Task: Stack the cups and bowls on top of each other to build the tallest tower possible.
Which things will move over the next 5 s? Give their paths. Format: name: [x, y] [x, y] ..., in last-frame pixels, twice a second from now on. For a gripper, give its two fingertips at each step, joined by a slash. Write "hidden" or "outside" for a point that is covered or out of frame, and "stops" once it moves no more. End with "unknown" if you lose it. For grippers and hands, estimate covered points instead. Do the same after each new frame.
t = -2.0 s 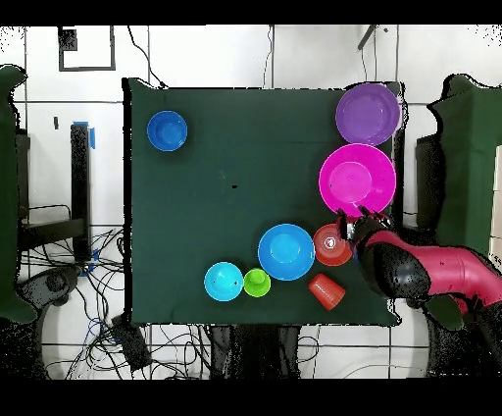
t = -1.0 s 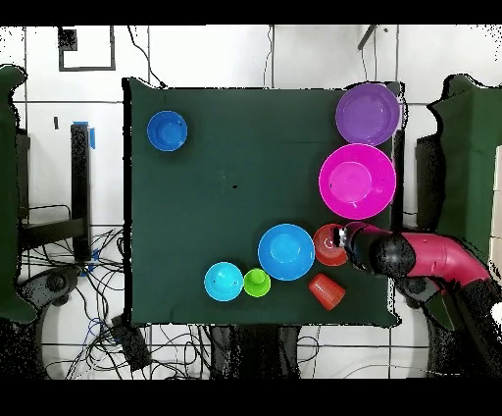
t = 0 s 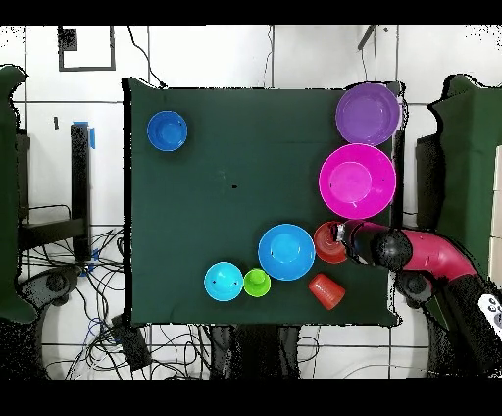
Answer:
red bowl: [335, 243] [335, 242] [334, 239] [334, 239] [333, 239] [325, 237] [318, 239] [318, 243] [316, 245] [315, 250] [313, 251]
large blue bowl: [286, 252] [286, 252] [286, 252] [286, 252] [286, 252] [280, 254] [274, 257] [273, 255] [269, 256] stops
green cup: [257, 283] [257, 283] [257, 283] [257, 283] [257, 283] [255, 286] [253, 291] [252, 291] [252, 297] [251, 308] [252, 311]
gripper: [333, 225]/[346, 226] [333, 225]/[346, 226] [341, 225]/[344, 225] [341, 225]/[344, 225] [341, 225]/[344, 225] [341, 227]/[341, 227] [337, 236]/[337, 236] [339, 242]/[339, 242] [333, 246]/[333, 246] stops

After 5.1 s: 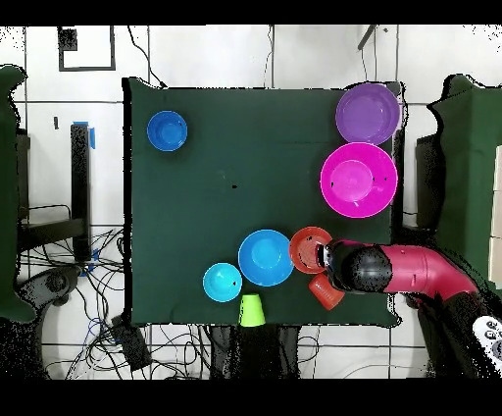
red bowl: [312, 250] [314, 254] [310, 255] [305, 259] [303, 263] [283, 254] [285, 266] [283, 266] [281, 264] [282, 265] [285, 265]
gripper: [333, 249]/[333, 249] [335, 252]/[335, 252] [331, 252]/[331, 252] [329, 255]/[329, 255] [325, 260]/[325, 260] [306, 254]/[306, 254] [307, 266]/[307, 266] [302, 267]/[302, 267] [303, 265]/[303, 265] [305, 265]/[305, 265] [308, 265]/[308, 265]

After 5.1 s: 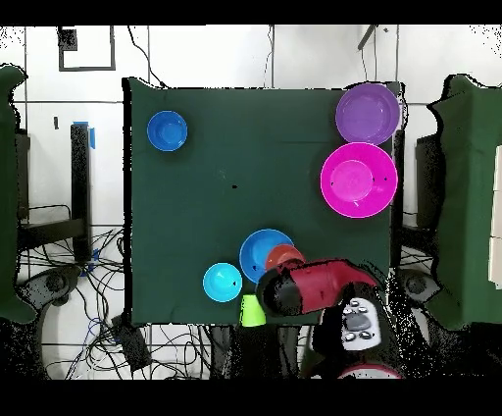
red bowl: [285, 265] [276, 256] [276, 249] [270, 253] [263, 257] [276, 263] [279, 264] [284, 260] [286, 258] [283, 257] [267, 254]
gripper: [309, 266]/[309, 266] [298, 256]/[298, 256] [301, 249]/[301, 249] [295, 252]/[295, 252] [285, 255]/[285, 255] [298, 265]/[298, 265] [301, 267]/[301, 267] [306, 262]/[306, 262] [308, 261]/[308, 261] [307, 260]/[309, 260] [305, 260]/[320, 262]

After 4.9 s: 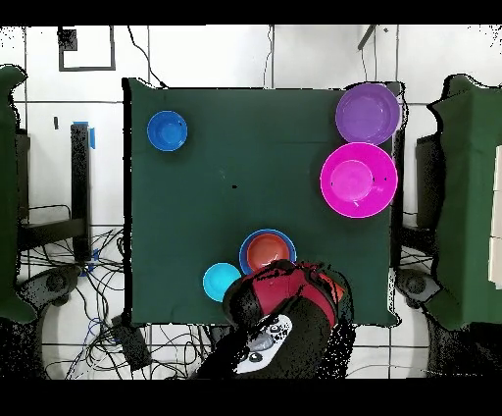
gripper: [306, 261]/[321, 262] [305, 259]/[321, 261] [308, 247]/[322, 251] [310, 247]/[323, 251] [306, 244]/[320, 247] [305, 237]/[318, 241] [313, 233]/[327, 237] [312, 221]/[326, 225] [312, 214]/[326, 218] [313, 214]/[327, 218] [305, 219]/[319, 223]

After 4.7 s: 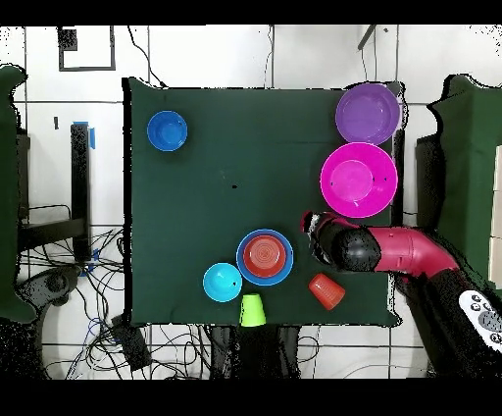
gripper: [311, 215]/[325, 219] [305, 219]/[319, 223] [308, 219]/[323, 221] [312, 220]/[328, 220] [336, 212]/[352, 211] [355, 211]/[370, 210] [358, 213]/[373, 212] [361, 213]/[376, 212] [375, 219]/[390, 219] [370, 221]/[385, 221] [359, 205]/[373, 204]

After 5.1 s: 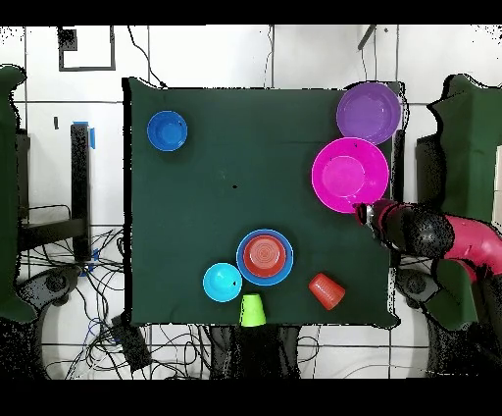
large pink bowl: [350, 175] [350, 175] [350, 175] [352, 176] [355, 178] [353, 176] [353, 176] [347, 173] [340, 165] [334, 159] [332, 157]
gripper: [359, 204]/[374, 204] [372, 208]/[387, 208] [374, 209]/[389, 209] [366, 211]/[380, 211] [364, 214]/[378, 214] [366, 210]/[380, 211] [366, 210]/[380, 211] [367, 211]/[381, 211] [362, 199]/[375, 199] [353, 186]/[366, 185] [354, 184]/[368, 183]

